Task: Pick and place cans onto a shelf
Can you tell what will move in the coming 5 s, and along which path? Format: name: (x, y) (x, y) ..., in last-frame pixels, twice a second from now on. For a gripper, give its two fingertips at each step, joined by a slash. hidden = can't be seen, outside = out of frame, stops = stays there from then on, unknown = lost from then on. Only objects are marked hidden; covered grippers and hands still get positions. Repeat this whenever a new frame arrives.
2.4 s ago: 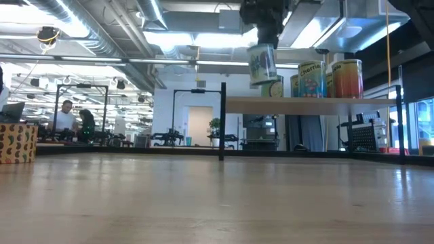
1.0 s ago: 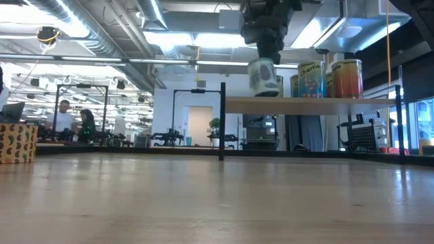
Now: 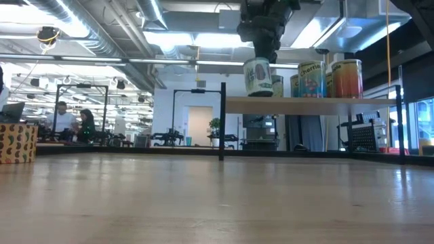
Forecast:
white mixed vegetables can: (258, 77) (284, 113) (310, 148) (334, 149) (359, 150) (382, 152) (397, 152) (409, 153) hidden hidden hidden
robot's left gripper: outside outside outside (164, 2)/outside (232, 21)/(231, 19) (256, 54)/(255, 54) (314, 90)/(314, 93) (390, 93)/(392, 98) (407, 106)/(409, 113) outside outside
robot's right gripper: (254, 74)/(255, 74) (255, 69)/(256, 71) (259, 34)/(258, 37) (302, 1)/(300, 6) (342, 46)/(341, 52) (384, 86)/(383, 94) (411, 95)/(412, 102) outside outside outside outside

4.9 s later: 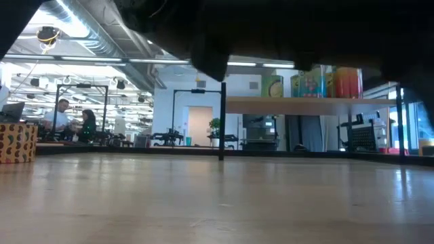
white mixed vegetables can: hidden hidden hidden hidden hidden hidden hidden (290, 152) (244, 150) (182, 148) (145, 147)
robot's left gripper: outside outside outside outside outside outside outside (304, 27)/(300, 25) (227, 95)/(226, 100) (196, 30)/(197, 27) outside
robot's right gripper: outside outside outside outside outside outside outside outside (341, 44)/(335, 54) (272, 80)/(271, 86) (244, 69)/(242, 78)

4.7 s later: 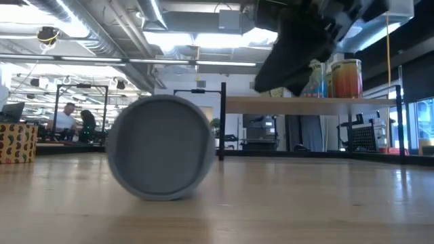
white mixed vegetables can: (161, 147) (134, 146) (112, 146) (96, 145) (73, 145) (50, 144) (31, 142) (19, 140) (7, 139) (2, 139) (1, 139)
robot's left gripper: outside outside (92, 25)/(87, 21) (69, 50)/(64, 47) (83, 57)/(77, 52) outside outside outside outside outside outside
robot's right gripper: (259, 84)/(258, 90) (245, 65)/(243, 74) (246, 64)/(243, 73) (245, 63)/(243, 73) (246, 63)/(243, 73) (248, 59)/(245, 69) stops

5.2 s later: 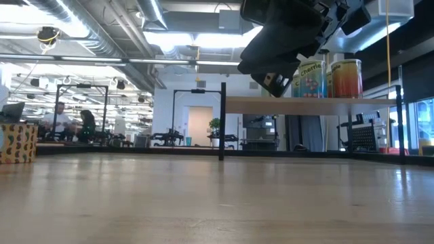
white mixed vegetables can: (1, 139) (4, 140) (5, 140) (11, 140) (18, 141) (31, 142) (17, 130) (11, 62) (53, 38) (113, 57) (135, 114)
robot's left gripper: outside outside outside outside outside outside outside outside outside (126, 32)/(126, 32) (144, 88)/(144, 88)
robot's right gripper: (247, 58)/(244, 68) (247, 59)/(244, 69) (246, 59)/(243, 69) (246, 59)/(243, 69) (246, 59)/(243, 69) (241, 64)/(239, 73) (241, 63)/(239, 72) (248, 29)/(244, 40) outside outside outside

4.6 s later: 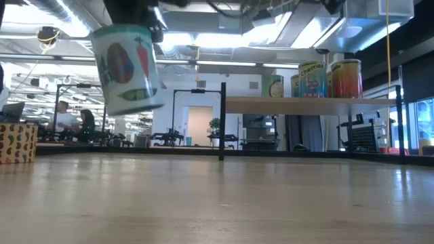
white mixed vegetables can: (127, 70) (137, 125) (157, 134) (156, 135) (156, 135) (156, 135) (155, 135) (154, 136) (154, 136) (171, 121) (204, 44)
robot's left gripper: (134, 46)/(134, 46) (147, 90)/(147, 90) (164, 93)/(163, 89) (178, 5)/(178, 0) outside outside outside outside outside outside outside
robot's right gripper: outside outside outside outside outside (197, 44)/(192, 49) (182, 87)/(177, 88) (176, 93)/(172, 94) (169, 106)/(165, 106) (180, 98)/(180, 98) (210, 13)/(209, 13)

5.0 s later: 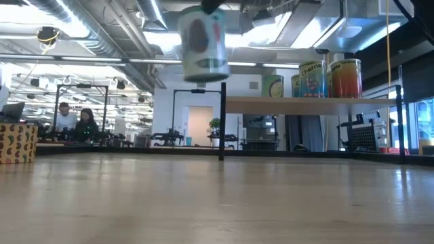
white mixed vegetables can: (204, 44) (258, 19) (274, 37) (283, 71) (282, 81) stops
robot's left gripper: outside outside outside outside outside outside (79, 4)/(81, 1) (17, 62)/(19, 62) outside outside outside
robot's right gripper: (210, 13)/(209, 13) outside (281, 18)/(280, 18) (277, 61)/(277, 61) (281, 69)/(280, 70) (277, 51)/(276, 54) (275, 8)/(274, 11) outside outside stops

